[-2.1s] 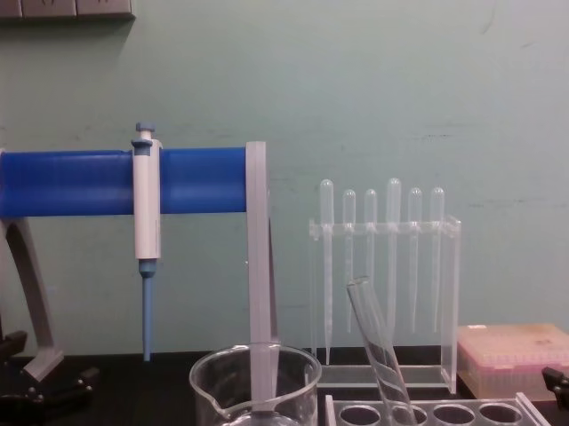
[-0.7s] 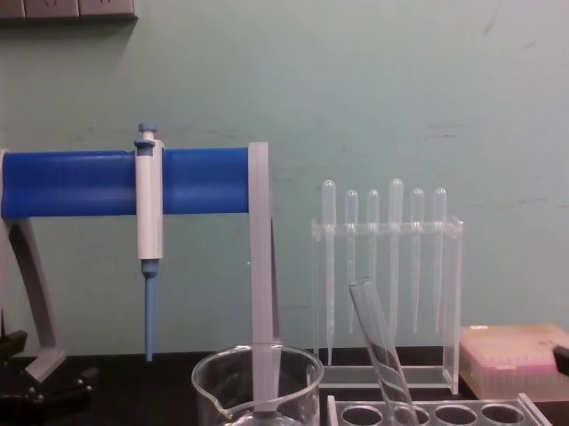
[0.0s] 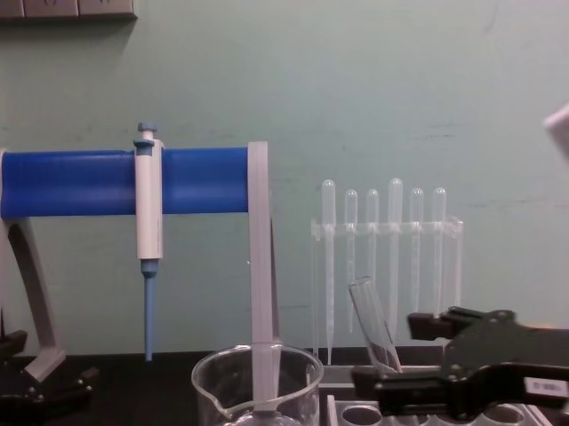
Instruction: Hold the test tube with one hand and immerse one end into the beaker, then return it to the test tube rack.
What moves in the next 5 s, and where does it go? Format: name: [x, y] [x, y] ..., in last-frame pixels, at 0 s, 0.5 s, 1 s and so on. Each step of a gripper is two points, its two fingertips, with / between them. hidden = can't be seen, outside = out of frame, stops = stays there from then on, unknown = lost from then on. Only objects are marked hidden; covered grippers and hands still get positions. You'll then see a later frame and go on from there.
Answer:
glass test tube: [396, 384] [396, 383] [397, 381] [411, 326] [429, 264] stops
robot's right gripper: [365, 382]/[417, 326] [346, 381]/[386, 334] [362, 344]/[380, 326] [381, 275]/[394, 267] [409, 194]/[423, 189] [407, 200]/[421, 195] stops

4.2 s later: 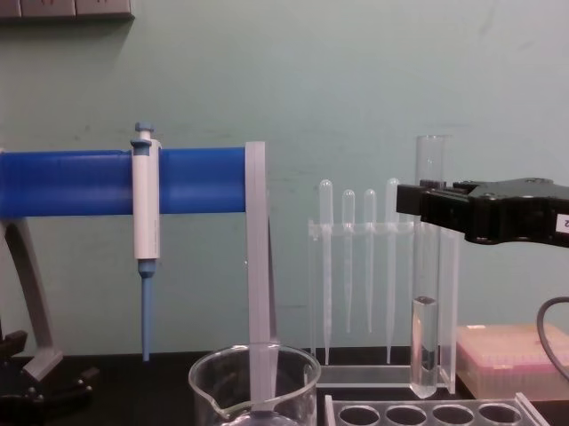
glass test tube: [427, 266] [427, 266] [427, 266] [427, 266] [361, 246] [296, 226] [265, 279] [259, 359] [258, 353] stops
robot's right gripper: [406, 201]/[421, 196] [406, 201]/[421, 196] [406, 201]/[421, 196] [406, 201]/[421, 196] [406, 199]/[420, 194] [297, 124]/[313, 121] [235, 219]/[251, 213] [237, 307]/[253, 299] [234, 296]/[250, 288] stops

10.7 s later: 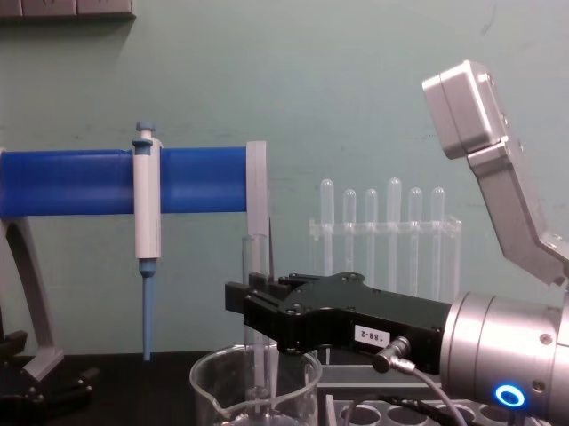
glass test tube: [258, 353] [258, 353] [258, 353] [258, 353] [258, 353] [258, 353] [258, 353] [258, 353] [258, 342] [274, 286] [360, 230]
robot's right gripper: [235, 296]/[251, 287] [235, 296]/[251, 287] [235, 296]/[251, 287] [235, 296]/[251, 287] [235, 296]/[251, 287] [235, 296]/[251, 287] [235, 296]/[251, 287] [235, 296]/[251, 287] [235, 296]/[251, 287] [237, 207]/[254, 200] [337, 122]/[353, 117]

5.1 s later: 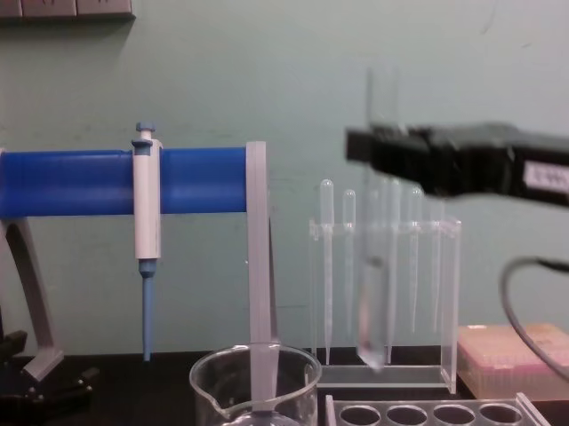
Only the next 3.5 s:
glass test tube: [377, 218] [391, 257] [406, 295] [412, 332] [407, 364] [400, 378] stops
robot's right gripper: [356, 151]/[372, 146] [408, 238]/[423, 231] [402, 244]/[417, 237] [386, 273]/[401, 266] [382, 314]/[396, 305] [366, 338]/[400, 314] [396, 376]/[459, 330] [527, 364]/outside

